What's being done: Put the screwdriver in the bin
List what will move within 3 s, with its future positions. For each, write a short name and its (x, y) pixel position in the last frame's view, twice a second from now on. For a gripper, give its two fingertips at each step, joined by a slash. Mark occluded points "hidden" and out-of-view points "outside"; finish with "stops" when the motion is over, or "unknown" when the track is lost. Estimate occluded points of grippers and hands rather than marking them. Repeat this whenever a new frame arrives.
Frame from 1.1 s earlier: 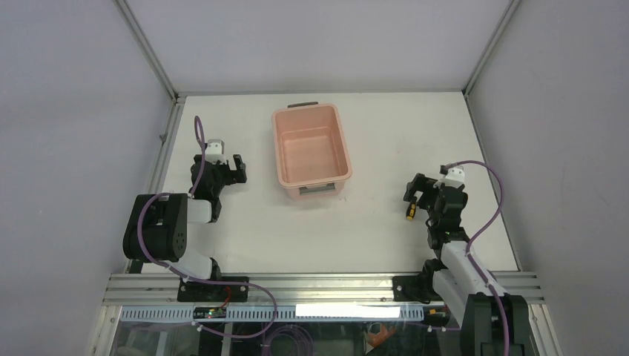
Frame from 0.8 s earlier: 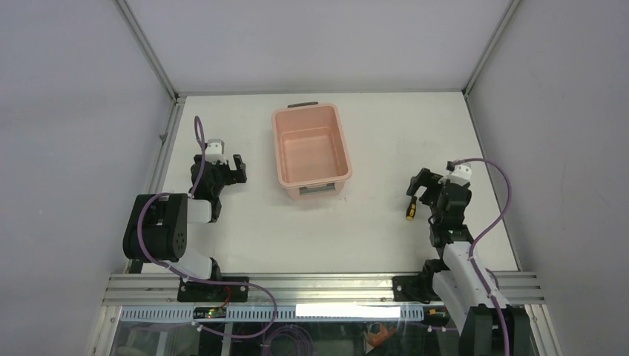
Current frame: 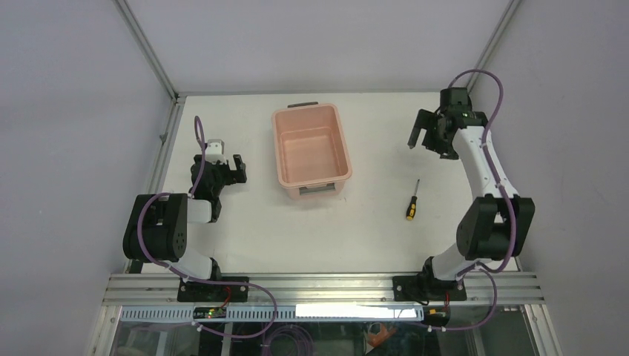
black and yellow screwdriver: (414, 201) (414, 201) (412, 200) (415, 164) (369, 128) (321, 144) (313, 163)
robot's right gripper: (413, 146)/(441, 155) (398, 198)/(424, 207) (407, 205)/(412, 206) (418, 166)/(423, 168) (366, 128)/(372, 128) (320, 147)/(326, 146) (312, 173)/(324, 170)

